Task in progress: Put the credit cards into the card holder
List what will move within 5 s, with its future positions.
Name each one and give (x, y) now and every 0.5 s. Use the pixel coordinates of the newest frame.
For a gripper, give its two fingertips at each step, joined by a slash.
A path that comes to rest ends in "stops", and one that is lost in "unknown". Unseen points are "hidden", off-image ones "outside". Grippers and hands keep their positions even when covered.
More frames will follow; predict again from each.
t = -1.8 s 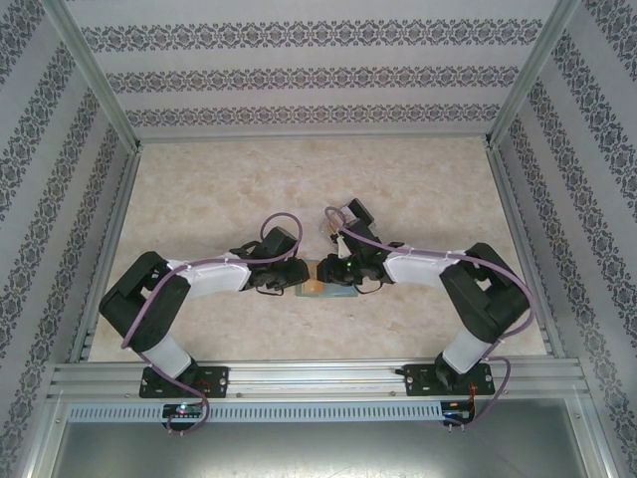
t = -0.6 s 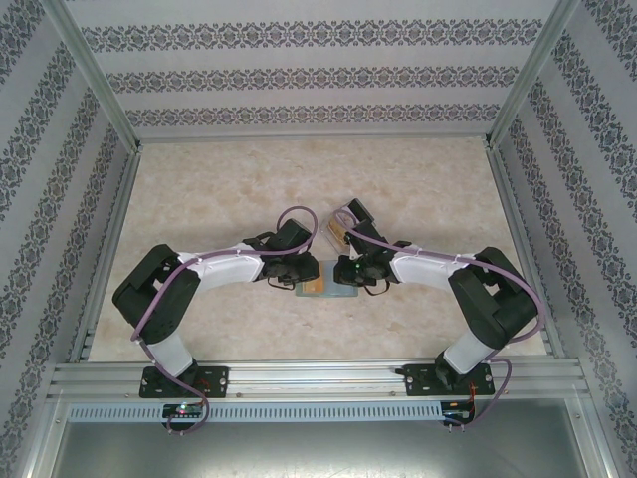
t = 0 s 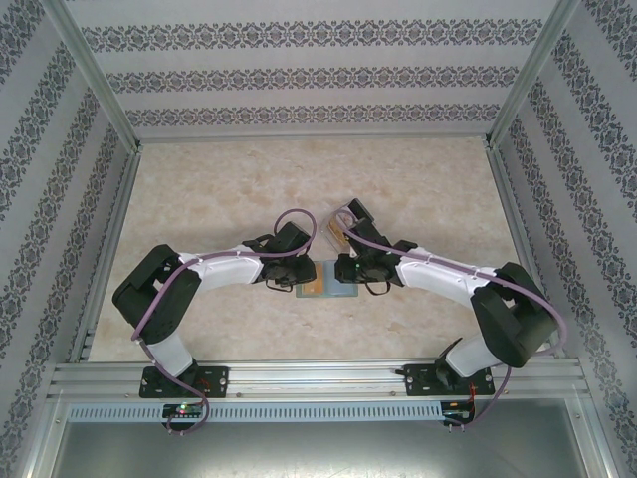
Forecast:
robot's left gripper: (304, 277)/(311, 276) (305, 277)/(312, 275) (301, 271)/(311, 269) (310, 228)/(325, 223) (317, 238)/(331, 231) (323, 238)/(335, 231) stops
robot's right gripper: (340, 273)/(344, 273) (343, 278)/(348, 278) (356, 245)/(366, 246) (355, 214)/(365, 214) (351, 218)/(361, 217) (350, 220)/(361, 217) (349, 223)/(360, 218) (351, 220)/(361, 215) (353, 216)/(360, 213) (353, 214)/(353, 214) (359, 208)/(360, 208)

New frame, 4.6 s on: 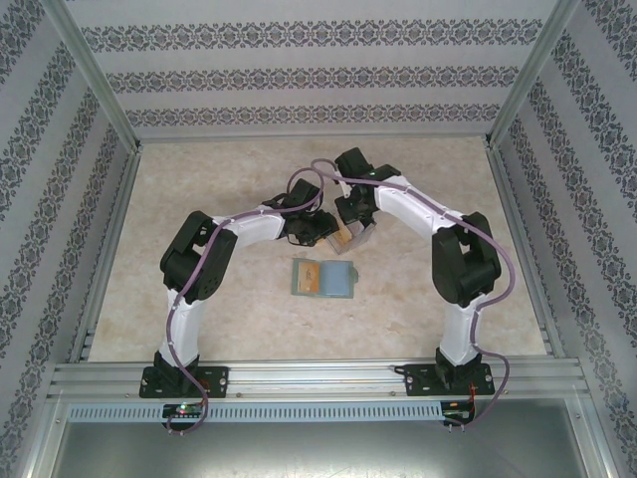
white patterned credit card: (352, 223) (351, 220) (349, 216) (347, 213) (345, 213) (343, 212) (340, 212) (339, 213) (330, 222) (318, 246) (310, 268)
robot's left gripper: (324, 237)/(334, 231) (324, 237)/(336, 230) (318, 231)/(332, 222) (324, 227)/(335, 214) (325, 222)/(334, 208) (334, 217)/(338, 207) (335, 213)/(336, 208) (335, 216)/(336, 211) (329, 218)/(329, 218) (305, 257)/(305, 257) (307, 266)/(307, 266)
robot's right gripper: (353, 213)/(353, 213) (360, 208)/(361, 208) (364, 216)/(364, 216) (353, 210)/(353, 210) (351, 210)/(351, 211) (348, 214)/(348, 214) (349, 214)/(349, 214) (348, 214)/(348, 215) (348, 219)/(352, 226) (328, 263)/(334, 266) (341, 268)/(347, 269)

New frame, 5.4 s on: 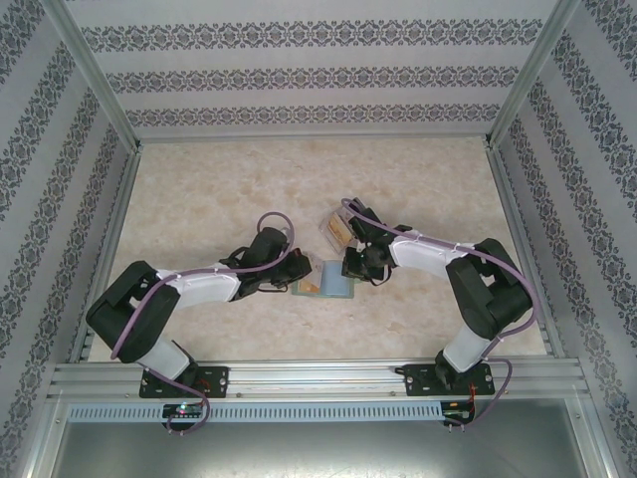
white patterned credit card: (311, 269) (317, 274) (317, 274) (325, 274) (329, 274) (331, 275) (331, 276) (335, 276) (336, 276) (338, 276) (342, 276)
robot's left gripper: (310, 267)/(311, 267) (315, 273)/(315, 273) (316, 274)/(316, 274) (322, 274)/(324, 273) (323, 278)/(324, 277) (329, 277)/(330, 277) (321, 281)/(326, 280) (327, 280)/(333, 279) (322, 278)/(332, 277) (327, 277)/(336, 276) (332, 277)/(341, 276)

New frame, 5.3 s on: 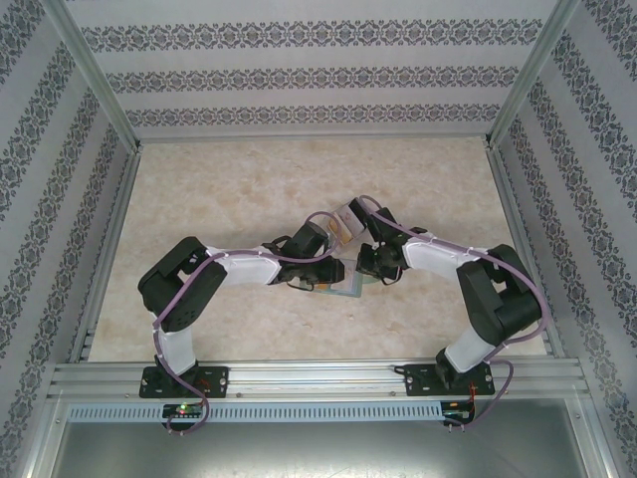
robot's left gripper: (333, 276)/(342, 276) (336, 276)/(346, 276) (331, 274)/(348, 273) (313, 242)/(332, 237) (319, 231)/(333, 224) stops
robot's right gripper: (362, 270)/(366, 271) (361, 271)/(364, 272) (364, 260)/(371, 263) (371, 213)/(384, 217) (365, 206)/(379, 207) (358, 209)/(372, 208) (362, 212)/(376, 210) (364, 211)/(376, 208) (366, 209)/(376, 207) (368, 207)/(373, 206) (366, 203)/(369, 202)

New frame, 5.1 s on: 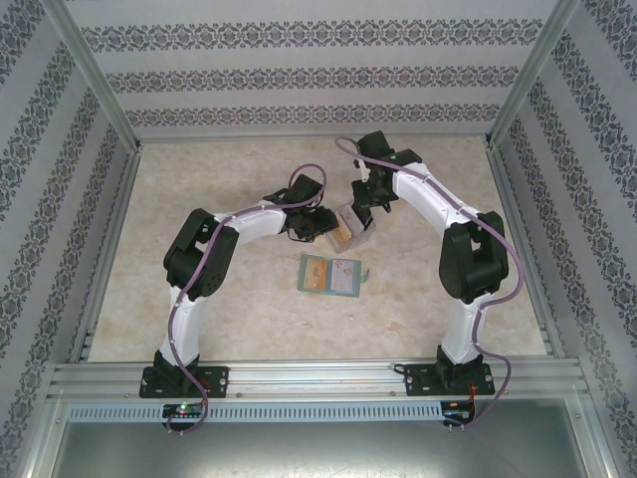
robot's right gripper: (366, 202)/(368, 201) (364, 205)/(366, 204) (362, 209)/(364, 209) (365, 209)/(373, 207) (365, 207)/(377, 208) (357, 212)/(367, 214) (356, 213)/(367, 214) (353, 210)/(363, 211) (350, 217)/(361, 218) stops

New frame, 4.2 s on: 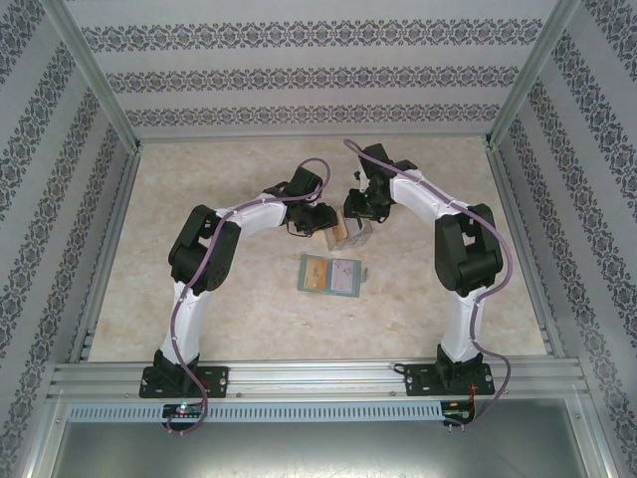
black credit card: (360, 217) (360, 217) (360, 216) (360, 216) (360, 214) (365, 210) (375, 203) (372, 223) (359, 262) (357, 271) (356, 272)
robot's left gripper: (323, 228)/(333, 225) (323, 229)/(333, 225) (323, 229)/(333, 225) (323, 229)/(333, 225) (323, 229)/(333, 225) (323, 229)/(333, 226) (320, 231)/(332, 228) (313, 234)/(329, 229) (300, 250)/(317, 244) (297, 264)/(312, 259) (301, 268)/(315, 263)
robot's right gripper: (349, 216)/(360, 217) (348, 212)/(358, 214) (350, 212)/(357, 214) (352, 212)/(357, 213) (358, 209)/(361, 210) (365, 208)/(366, 208) (381, 200)/(381, 200) (382, 215)/(382, 215) (360, 261)/(360, 261) (361, 265)/(362, 265) (362, 269)/(362, 270)

